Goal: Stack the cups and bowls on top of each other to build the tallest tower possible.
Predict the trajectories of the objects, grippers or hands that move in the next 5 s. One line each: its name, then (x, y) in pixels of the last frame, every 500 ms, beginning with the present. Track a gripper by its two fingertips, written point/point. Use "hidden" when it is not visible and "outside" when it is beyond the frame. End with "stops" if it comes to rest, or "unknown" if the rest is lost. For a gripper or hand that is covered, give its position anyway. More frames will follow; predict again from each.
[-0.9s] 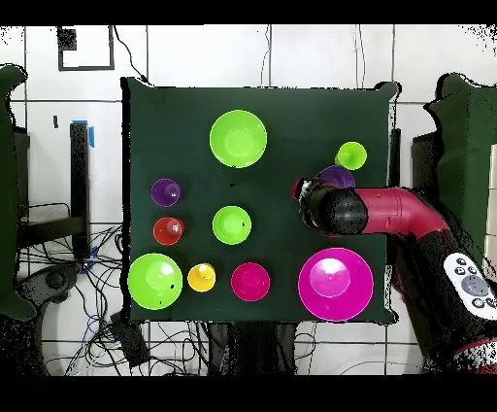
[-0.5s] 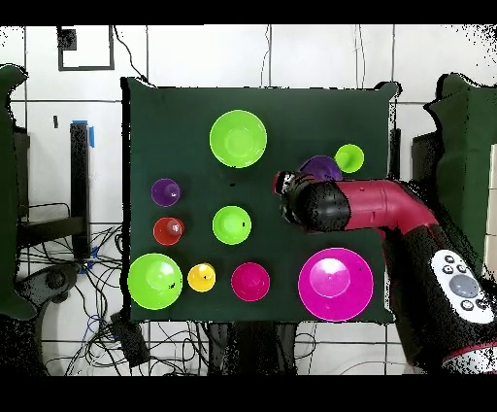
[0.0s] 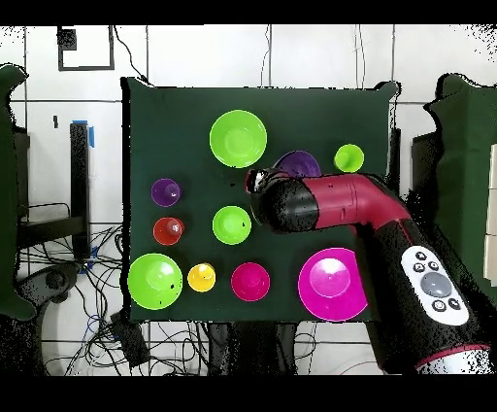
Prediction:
purple bowl: (294, 184) (282, 180) (264, 169) (253, 155) (261, 145) (269, 132) (267, 131) (258, 135) (255, 136) (252, 135) (249, 133)
gripper: (269, 175)/(269, 175) (256, 172)/(256, 172) (235, 163)/(235, 163) (225, 145)/(225, 145) (233, 129)/(233, 129) (240, 114)/(240, 114) (236, 116)/(236, 116) (228, 120)/(228, 120) (227, 122)/(227, 122) (225, 122)/(225, 122) (224, 119)/(224, 119)

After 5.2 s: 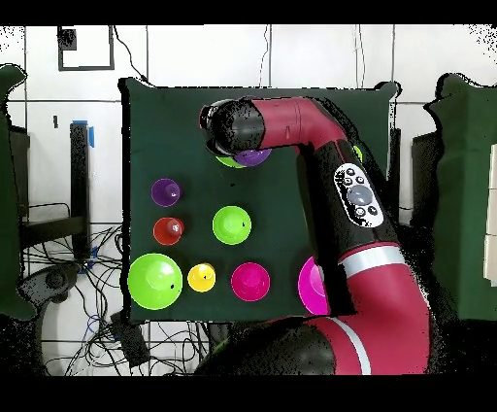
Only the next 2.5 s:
purple bowl: (248, 132) (248, 132) (248, 132) (248, 131) (242, 136) (238, 139)

